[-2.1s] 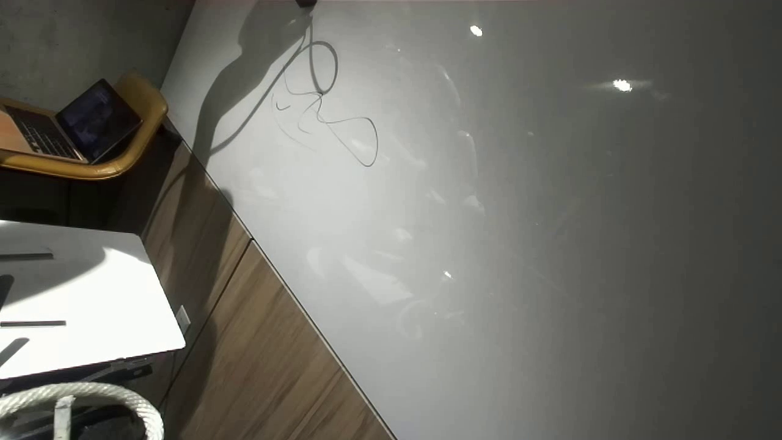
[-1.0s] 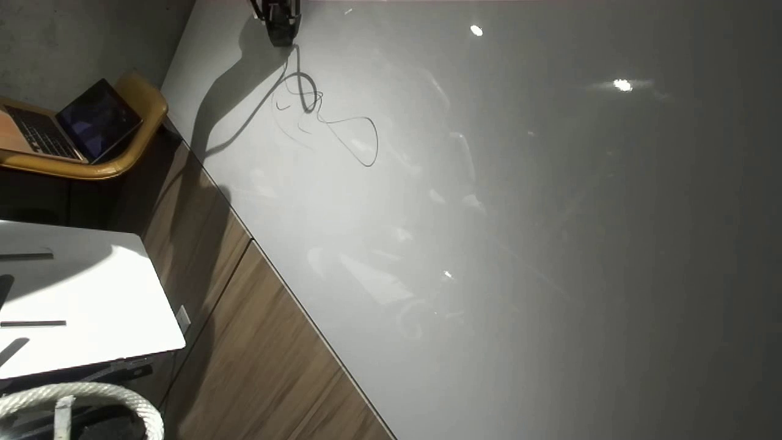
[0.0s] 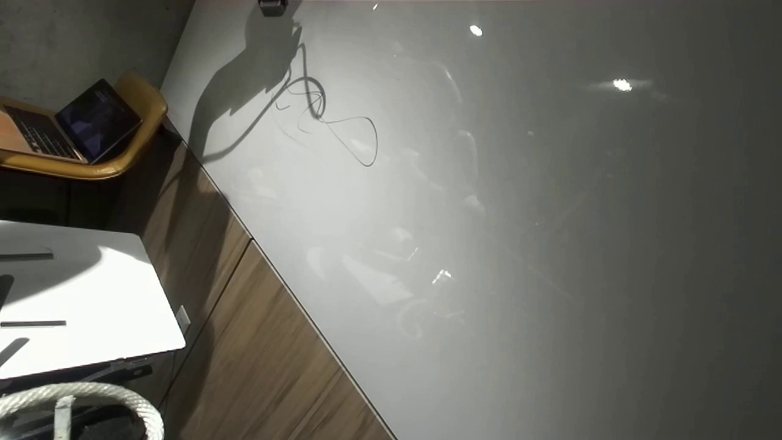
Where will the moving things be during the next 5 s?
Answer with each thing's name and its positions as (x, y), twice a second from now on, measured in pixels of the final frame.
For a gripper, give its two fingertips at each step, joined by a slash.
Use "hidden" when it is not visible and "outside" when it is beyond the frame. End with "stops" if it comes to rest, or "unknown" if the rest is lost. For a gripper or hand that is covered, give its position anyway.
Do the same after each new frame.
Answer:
black whiteboard eraser: (272, 5) hidden hidden hidden hidden hidden (194, 13) (220, 36) (259, 65) (298, 95) (327, 118)
gripper: (285, 5)/(265, 6) outside outside outside outside (199, 4)/outside (202, 21)/(181, 14) (231, 41)/(210, 41) (271, 71)/(251, 73) (309, 103)/(290, 101) (333, 133)/(313, 129)

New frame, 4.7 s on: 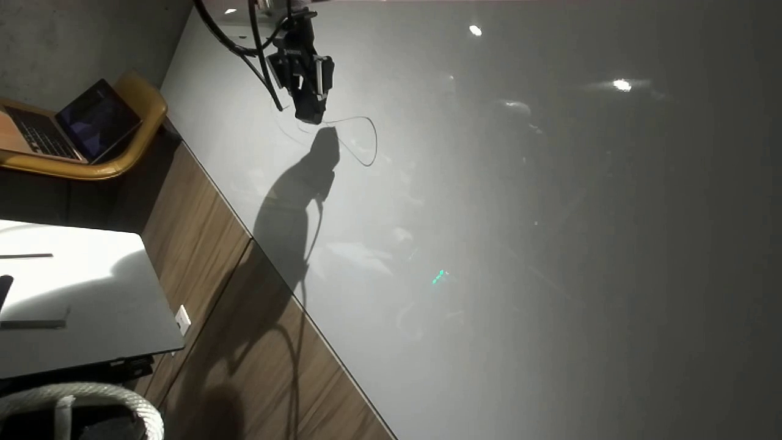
black whiteboard eraser: (314, 101) (339, 132) (358, 140) (373, 136) (374, 137) (358, 132) (341, 127) (320, 118) (292, 101) (275, 87) (266, 75)
gripper: (321, 111)/(302, 108) (346, 147)/(326, 142) (361, 156)/(341, 150) (380, 152)/(360, 147) (379, 156)/(359, 150) (365, 158)/(346, 152) (345, 156)/(327, 150) (321, 134)/(304, 128) (292, 118)/(276, 112) (271, 105)/(254, 99) (268, 90)/(251, 85)

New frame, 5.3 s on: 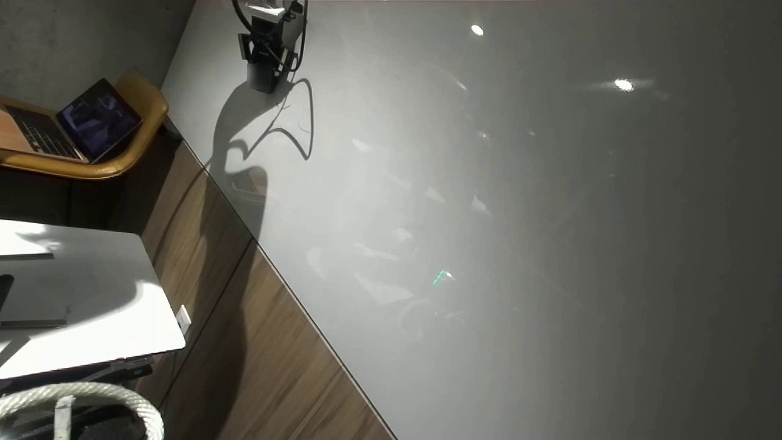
black whiteboard eraser: (268, 68) (281, 86) (300, 104) (327, 122) (354, 141) (346, 142) (320, 126) (299, 118) (283, 107) (273, 93) (264, 84)
gripper: (274, 86)/(257, 81) (285, 95)/(267, 90) (304, 129)/(286, 124) (336, 168)/(318, 163) (360, 159)/(344, 156) (353, 160)/(338, 157) (326, 139)/(311, 137) (304, 132)/(290, 130) (285, 127)/(271, 125) (273, 103)/(259, 101) (270, 96)/(256, 94)

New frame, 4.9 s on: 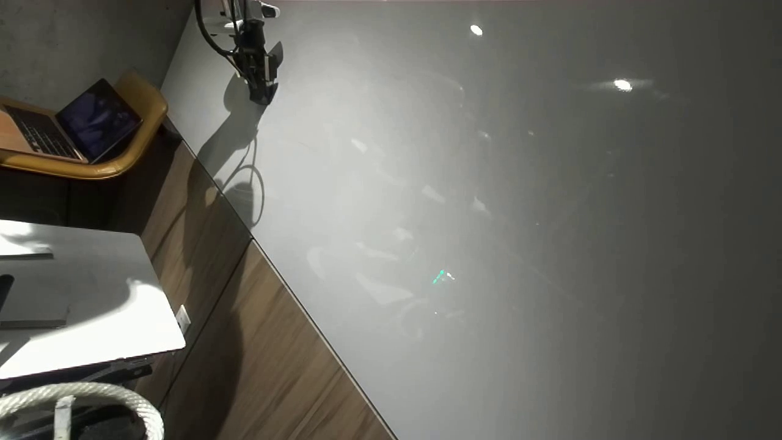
black whiteboard eraser: (264, 81) (269, 105) (297, 140) (267, 154) (229, 166) (165, 188) (96, 213) (100, 227) (110, 240) (107, 252) (111, 254)
gripper: (270, 96)/(256, 94) (273, 122)/(260, 120) (301, 156)/(286, 155) (335, 185)/(319, 185) (245, 185)/(230, 180) (145, 189)/(130, 175) (88, 233)/(77, 213) (91, 247)/(80, 227) (104, 260)/(90, 240) (100, 274)/(87, 253) (103, 274)/(90, 254)

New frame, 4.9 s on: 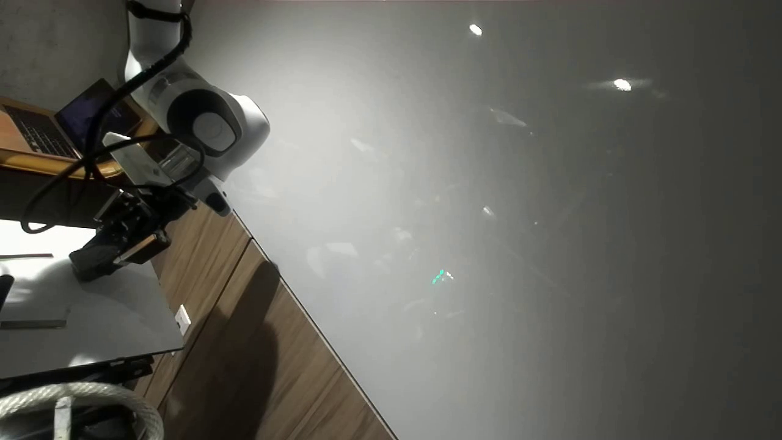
black whiteboard eraser: (110, 253) (115, 256) (138, 270) (147, 276) stops
gripper: (103, 273)/(90, 253) (107, 277)/(94, 257) (118, 283)/(105, 260) (116, 291)/(97, 257) (117, 295)/(93, 261) (121, 254)/(86, 227) (150, 202)/(113, 180) (189, 169)/(157, 151) stops

